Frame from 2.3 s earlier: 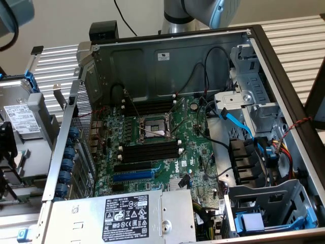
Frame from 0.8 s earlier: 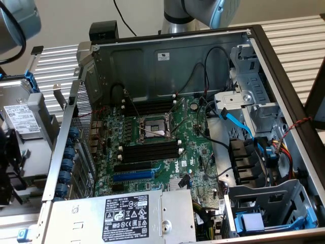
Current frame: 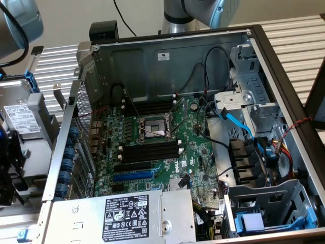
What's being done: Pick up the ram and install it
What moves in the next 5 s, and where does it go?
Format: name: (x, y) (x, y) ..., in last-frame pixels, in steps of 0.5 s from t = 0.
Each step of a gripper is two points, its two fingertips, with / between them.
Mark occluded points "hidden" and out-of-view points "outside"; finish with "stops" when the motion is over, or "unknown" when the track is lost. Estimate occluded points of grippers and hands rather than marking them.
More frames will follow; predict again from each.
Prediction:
green RAM stick: (1, 198) (1, 198) (1, 198) (1, 196) (0, 193) (0, 185) (0, 176) (0, 167) (0, 158) (0, 149) (0, 140)
black two-finger gripper: (23, 204)/(27, 189) (23, 203)/(27, 191) (24, 199)/(25, 194) (23, 197)/(23, 193) (20, 193)/(21, 190) (13, 183)/(13, 180) (6, 173)/(7, 170) (1, 164)/(2, 161) outside outside outside

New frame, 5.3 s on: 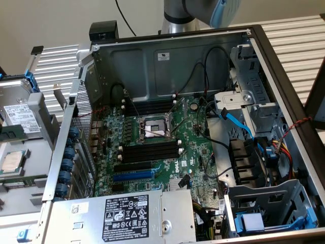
green RAM stick: (0, 135) (0, 122) (0, 110) (7, 107) (18, 105) (30, 104) (44, 103) (58, 101) (72, 99) (86, 97) (99, 95)
black two-finger gripper: outside (1, 121)/(2, 118) (7, 110)/(8, 107) (17, 107)/(18, 104) (28, 105)/(29, 102) (40, 103)/(41, 100) (54, 101)/(55, 98) (68, 100)/(68, 97) (82, 98)/(83, 95) (96, 96)/(97, 93) (109, 94)/(109, 91)

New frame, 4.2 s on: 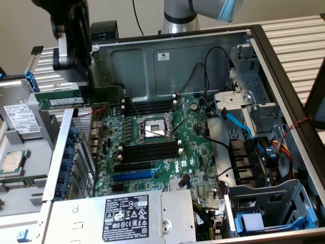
green RAM stick: (78, 98) (91, 96) (103, 94) (114, 91) (123, 87) (130, 85) (134, 83) (137, 79) (138, 76) (139, 75) (140, 73)
black two-finger gripper: (88, 97)/(88, 94) (102, 95)/(102, 92) (113, 93)/(114, 90) (125, 90)/(125, 87) (134, 86)/(134, 83) (140, 84)/(140, 81) (145, 82)/(145, 79) (147, 78)/(147, 75) (148, 75)/(148, 72) (149, 74)/(149, 71) (149, 72)/(149, 69)

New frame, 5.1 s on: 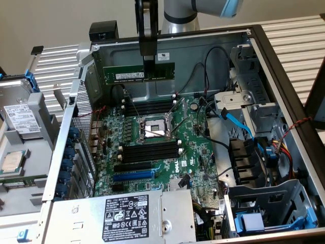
green RAM stick: (140, 73) (140, 73) (140, 74) (140, 75) (141, 76) (142, 79) (143, 84) (144, 88) (144, 94) (145, 99) (146, 103)
black two-finger gripper: (149, 72)/(149, 69) (149, 72)/(149, 69) (149, 73)/(149, 69) (150, 74)/(150, 71) (150, 75)/(150, 72) (152, 78)/(152, 75) (153, 83)/(153, 80) (153, 87)/(153, 84) (153, 93)/(153, 90) (153, 98)/(153, 95) (154, 102)/(154, 99)

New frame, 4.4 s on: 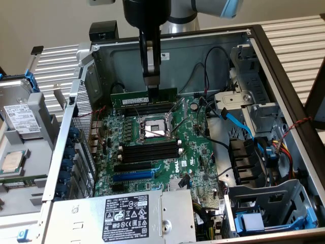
green RAM stick: (145, 98) (145, 102) (146, 106) (147, 109) (148, 113) (148, 116) (149, 119) (149, 123) (150, 128) (150, 132) (151, 136)
black two-finger gripper: (153, 98)/(153, 95) (154, 101)/(154, 98) (155, 105)/(155, 102) (155, 109)/(155, 106) (156, 112)/(156, 109) (156, 116)/(156, 113) (157, 119)/(157, 116) (157, 123)/(157, 119) (158, 127)/(158, 124) (158, 131)/(158, 128) (159, 135)/(159, 132)

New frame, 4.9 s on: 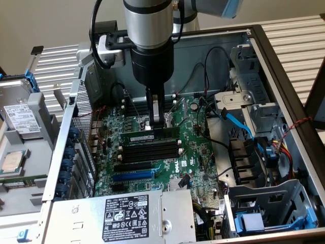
green RAM stick: (151, 135) (151, 137) (151, 138) (150, 140) (150, 142) stops
black two-finger gripper: (159, 135)/(159, 132) (159, 136)/(159, 133) (159, 138)/(159, 135) (159, 139)/(159, 136) (158, 141)/(158, 138) stops

